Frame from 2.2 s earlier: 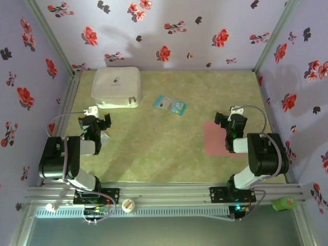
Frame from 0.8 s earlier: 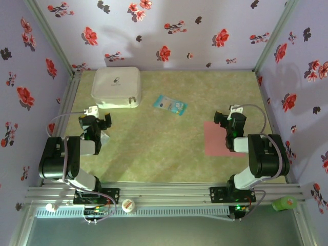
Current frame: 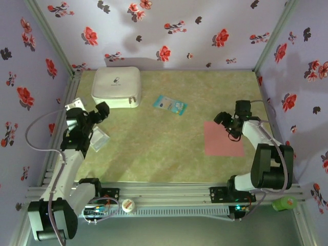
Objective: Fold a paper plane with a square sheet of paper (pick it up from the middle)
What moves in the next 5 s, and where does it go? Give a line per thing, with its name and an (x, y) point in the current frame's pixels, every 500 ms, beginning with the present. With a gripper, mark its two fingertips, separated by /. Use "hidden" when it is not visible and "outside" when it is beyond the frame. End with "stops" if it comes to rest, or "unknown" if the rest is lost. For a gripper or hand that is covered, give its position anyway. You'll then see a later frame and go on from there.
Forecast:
pink square paper sheet: (224, 139) (218, 137) (208, 136) (192, 138) (189, 138) (180, 137) (170, 138) (168, 140) (168, 140) stops
robot's left gripper: (88, 112)/(103, 104) (115, 122)/(129, 116) (124, 124)/(138, 118) (123, 123)/(138, 117) (124, 120)/(139, 115) (126, 120)/(141, 115) (128, 122)/(143, 116) (152, 121)/(167, 119) (172, 132)/(188, 131) (161, 131)/(177, 131) (160, 134)/(176, 135)
robot's right gripper: (218, 121)/(229, 131) (215, 130)/(225, 139) (200, 128)/(210, 137) (185, 129)/(195, 139) (193, 132)/(203, 139) (185, 130)/(193, 139) (173, 131)/(181, 141) (197, 124)/(207, 134) (209, 127)/(219, 138) (208, 128)/(218, 139) (205, 131)/(215, 141)

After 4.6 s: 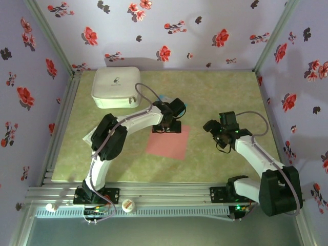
pink square paper sheet: (168, 140) (165, 140) (163, 141) stops
robot's left gripper: (160, 131)/(176, 131) (159, 135)/(175, 136) (153, 135)/(169, 138) (154, 133)/(170, 135) (153, 135)/(169, 138) stops
robot's right gripper: (207, 128)/(217, 139) (205, 130)/(214, 141) (202, 126)/(212, 137) (197, 124)/(207, 134) (195, 124)/(205, 133) stops

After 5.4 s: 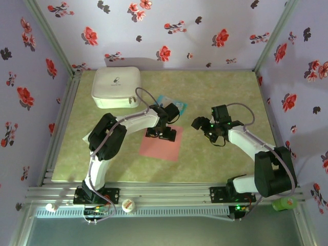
pink square paper sheet: (161, 141) (162, 141) (162, 141) (163, 141) (165, 140) (166, 136) (169, 131) (172, 132) (172, 135) (171, 137) (169, 137)
robot's left gripper: (154, 137)/(170, 140) (153, 139)/(169, 142) (153, 139)/(169, 142) (156, 139)/(169, 141) (160, 138)/(167, 139) (161, 134)/(167, 135) (166, 129)/(171, 127) (169, 132)/(174, 129) (167, 137)/(173, 134) (162, 136)/(171, 134) (160, 137)/(170, 135)
robot's right gripper: (194, 126)/(204, 135) (194, 126)/(205, 135) (194, 126)/(205, 135) (194, 126)/(205, 135) (194, 126)/(205, 135) (198, 122)/(209, 131) (199, 120)/(209, 130) (193, 117)/(201, 127) (191, 120)/(199, 129) (190, 121)/(199, 130) (188, 122)/(196, 131)

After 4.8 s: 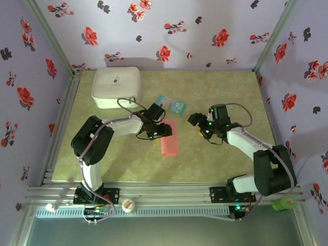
robot's right gripper: (189, 121)/(197, 130) (186, 129)/(189, 132) (177, 134)/(177, 134) (175, 137)/(175, 137) (176, 137)/(176, 137) (176, 137)/(176, 137) (176, 137)/(176, 137) (184, 123)/(187, 125) (190, 126)/(193, 129) stops

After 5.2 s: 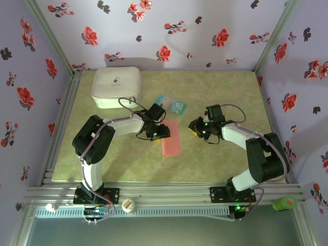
robot's left gripper: (160, 138)/(168, 137) (160, 139)/(168, 137) (160, 139)/(168, 137) (160, 139)/(168, 137) (160, 139)/(168, 137) (160, 138)/(168, 136) (163, 127)/(165, 126) (168, 131)/(168, 131) (166, 138)/(166, 138) (163, 139)/(164, 138) (167, 140)/(168, 140)
robot's right gripper: (190, 128)/(192, 130) (189, 128)/(192, 131) (183, 131)/(184, 131) (179, 135)/(179, 135) (176, 138)/(176, 138) stops

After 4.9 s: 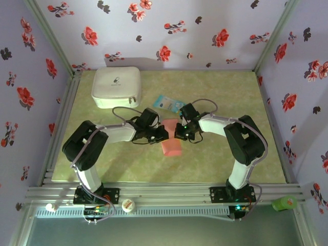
robot's left gripper: (168, 138)/(169, 138) (166, 143)/(166, 143) (168, 142)/(168, 142) (165, 147)/(165, 147) (168, 142)/(169, 142) (166, 150)/(166, 149) (168, 148)/(169, 148) (166, 153)/(167, 153) (163, 157)/(164, 156) (162, 130)/(164, 129) (165, 133)/(166, 132)

